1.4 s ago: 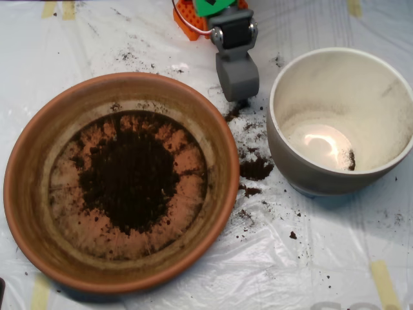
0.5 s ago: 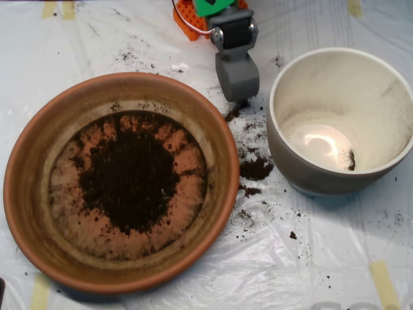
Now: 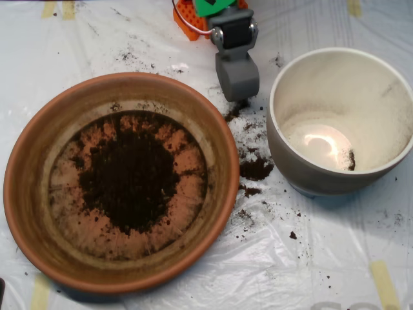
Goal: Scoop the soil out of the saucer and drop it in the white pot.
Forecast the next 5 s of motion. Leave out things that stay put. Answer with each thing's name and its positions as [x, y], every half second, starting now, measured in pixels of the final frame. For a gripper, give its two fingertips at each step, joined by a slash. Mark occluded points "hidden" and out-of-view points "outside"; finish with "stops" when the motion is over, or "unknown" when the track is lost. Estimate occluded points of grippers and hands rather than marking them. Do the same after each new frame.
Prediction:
gripper: [243, 98]/[243, 98] [245, 98]/[245, 98] [245, 100]/[250, 104] [240, 82]/[246, 81] [203, 92]/[201, 93] [168, 114]/[151, 129] [161, 132]/[136, 160] [162, 148]/[134, 192] [165, 166]/[146, 222] [156, 178]/[148, 198] [155, 177]/[155, 178]

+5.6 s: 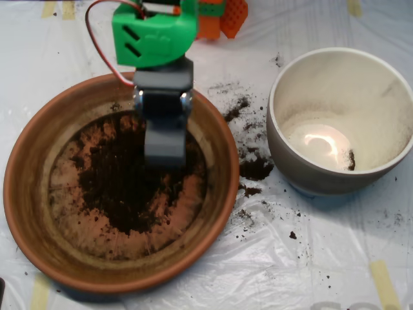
gripper: [167, 159]/[166, 160] [243, 106]/[244, 106] [324, 94]/[325, 95] [337, 99]/[373, 119] [340, 95]/[390, 121] [306, 103]/[339, 135] [214, 117]/[212, 152] [136, 137]/[102, 175] [144, 139]/[114, 196] [134, 152]/[108, 213] [127, 164]/[107, 206]

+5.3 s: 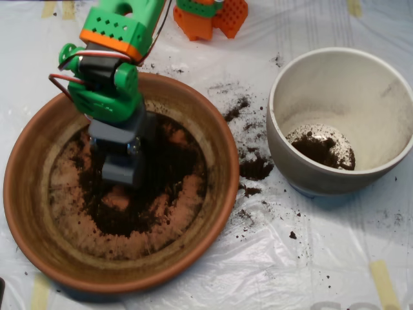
gripper: [134, 163]/[128, 178] [131, 167]/[130, 169] [135, 166]/[134, 168] [220, 115]/[221, 117] [311, 93]/[314, 94] [364, 81]/[376, 85] [357, 79]/[407, 96] [347, 81]/[399, 102] [304, 98]/[346, 131] [178, 132]/[169, 173] [151, 136]/[135, 184]

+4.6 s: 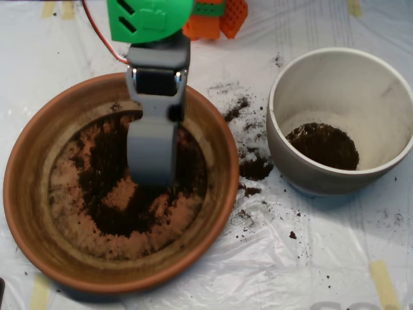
gripper: [167, 135]/[154, 179] [152, 136]/[138, 186] [159, 131]/[150, 185] [150, 148]/[139, 202] [158, 151]/[153, 192] [155, 158]/[154, 173] [152, 162]/[152, 162] [193, 127]/[193, 128] [256, 83]/[257, 83] [330, 87]/[333, 89] [329, 93]/[367, 113]

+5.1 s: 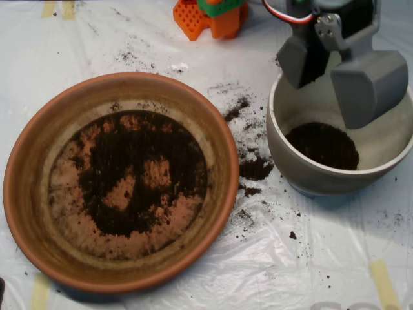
gripper: [329, 93]/[368, 113] [320, 93]/[362, 119] [217, 112]/[220, 146] [137, 145]/[115, 183] [120, 138]/[95, 172] [125, 133]/[106, 172] [115, 141]/[94, 177] [110, 151]/[95, 171] [124, 153]/[124, 154] [148, 136]/[148, 137] [200, 105]/[200, 106]

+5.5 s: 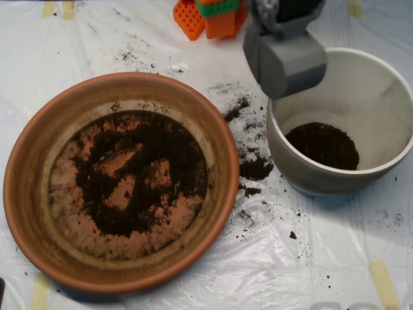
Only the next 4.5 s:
gripper: [282, 88]/[282, 88] [338, 95]/[364, 110] [331, 92]/[368, 113] [290, 86]/[316, 110] [193, 125]/[192, 174] [177, 139]/[181, 188] [171, 145]/[184, 186] [176, 145]/[189, 171] [169, 151]/[180, 171] [174, 135]/[174, 135]

